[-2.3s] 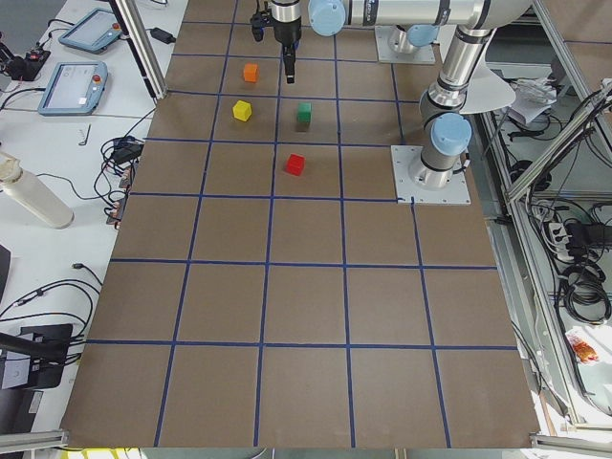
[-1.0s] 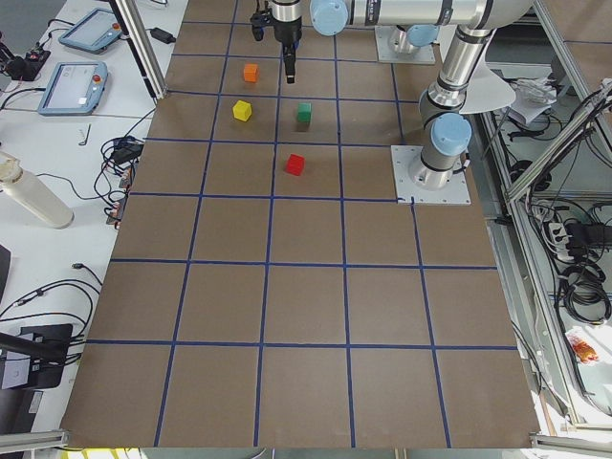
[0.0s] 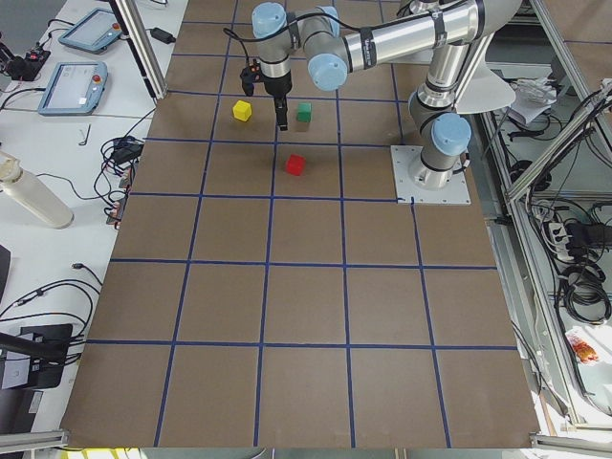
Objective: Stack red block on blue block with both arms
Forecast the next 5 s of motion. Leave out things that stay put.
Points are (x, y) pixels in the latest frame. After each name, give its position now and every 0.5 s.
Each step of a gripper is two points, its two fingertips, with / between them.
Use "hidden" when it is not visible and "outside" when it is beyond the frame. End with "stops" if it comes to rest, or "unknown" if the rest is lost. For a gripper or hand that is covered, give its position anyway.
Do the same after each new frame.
red block: (295, 164) (295, 165) (296, 165) (295, 162) (289, 151) (283, 139) (284, 105) (286, 81) (290, 83) (293, 85) (296, 86)
robot's left gripper: (284, 129)/(283, 109) (288, 153)/(290, 134) (293, 166)/(298, 147) (294, 172)/(299, 154) (293, 170)/(296, 159) (282, 145)/(286, 134) (280, 103)/(281, 92) (288, 83)/(289, 72) (294, 83)/(295, 73) (296, 90)/(296, 80) (298, 93)/(299, 83)

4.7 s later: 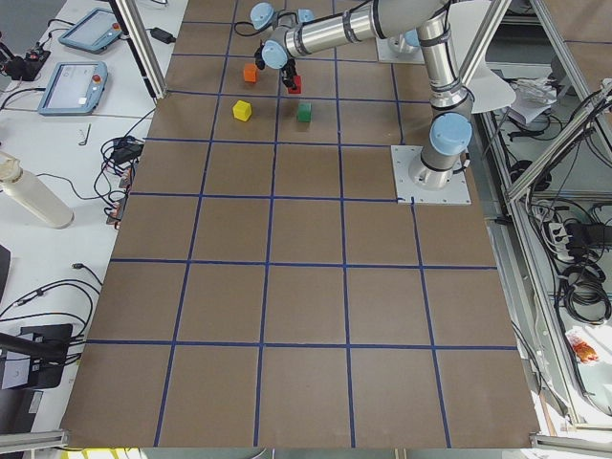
robot's left gripper: (296, 92)/(297, 82) (298, 94)/(299, 82) (295, 89)/(297, 73) (285, 80)/(285, 64) (270, 80)/(271, 60) (267, 81)/(268, 61) (273, 88)/(273, 69) (280, 95)/(280, 76) stops
robot's right gripper: outside outside outside outside (296, 5)/outside (294, 25)/(294, 12) (293, 35)/(293, 23) (295, 56)/(295, 44) (299, 76)/(295, 64) (302, 83)/(297, 72) (302, 89)/(298, 78)

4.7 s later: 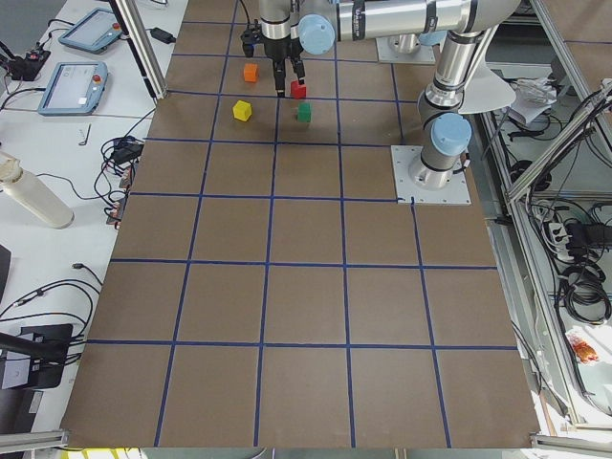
robot's right gripper: (302, 87)/(298, 75) (302, 90)/(298, 79) (303, 92)/(300, 84) (303, 94)/(300, 86) (300, 94)/(298, 87) (292, 83)/(290, 76) (282, 47)/(283, 40) (278, 29)/(280, 22) (283, 24)/(286, 18) (286, 26)/(290, 19) (288, 29)/(291, 23)

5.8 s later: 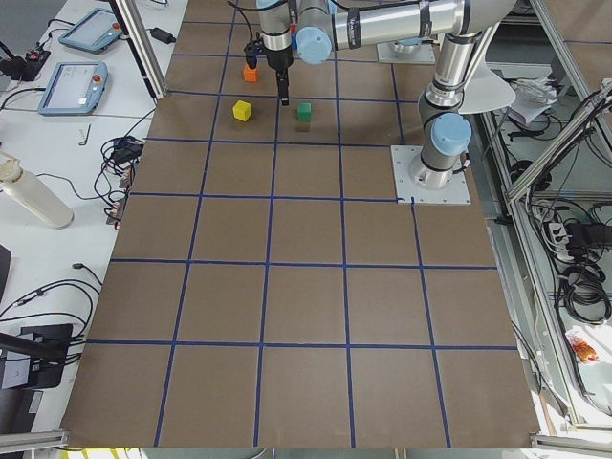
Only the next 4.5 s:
robot's left gripper: (286, 105)/(285, 88) (286, 105)/(285, 88) (286, 106)/(285, 88) (286, 106)/(285, 88) (286, 105)/(285, 87) (288, 101)/(287, 83) (298, 92)/(296, 74) (304, 83)/(302, 66) (294, 82)/(291, 64) (292, 79)/(289, 61)
robot's right gripper: (288, 29)/(291, 23) (290, 31)/(293, 25) (290, 31)/(293, 25) (289, 32)/(292, 26) (286, 30)/(292, 19) (279, 8)/outside (281, 2)/outside (293, 1)/outside outside outside

